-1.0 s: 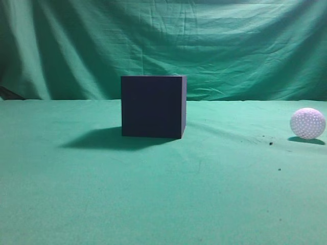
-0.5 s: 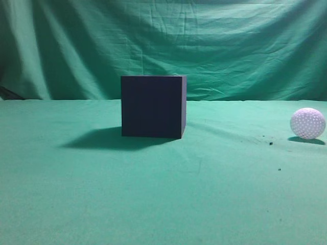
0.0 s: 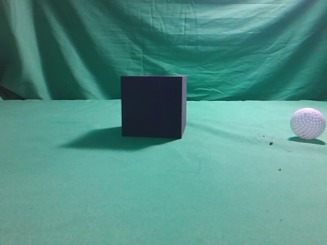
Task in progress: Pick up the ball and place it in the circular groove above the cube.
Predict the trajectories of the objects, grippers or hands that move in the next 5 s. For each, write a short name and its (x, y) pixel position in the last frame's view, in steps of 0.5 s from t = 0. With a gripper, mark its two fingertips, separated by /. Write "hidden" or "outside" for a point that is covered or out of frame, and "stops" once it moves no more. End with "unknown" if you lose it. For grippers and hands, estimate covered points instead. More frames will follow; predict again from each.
white dimpled golf ball: (308, 124) (308, 124) (308, 124) (308, 124) (308, 124) (294, 120) (282, 117) (281, 112) (277, 90) (239, 51) (167, 42)
robot's right gripper: outside outside outside outside (312, 89)/outside (292, 128)/(320, 125) (261, 116)/(287, 115) (256, 119)/(281, 118) (266, 124)/(285, 124) (208, 28)/(226, 32) (137, 42)/(155, 46)

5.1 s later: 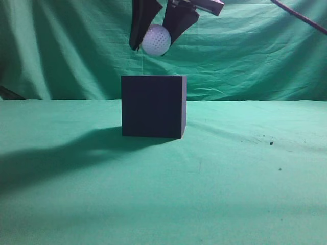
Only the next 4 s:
white dimpled golf ball: (156, 40) (155, 60) (156, 73) (156, 76) stops
robot's right gripper: (137, 48)/(155, 51) (133, 63)/(158, 65) outside outside stops

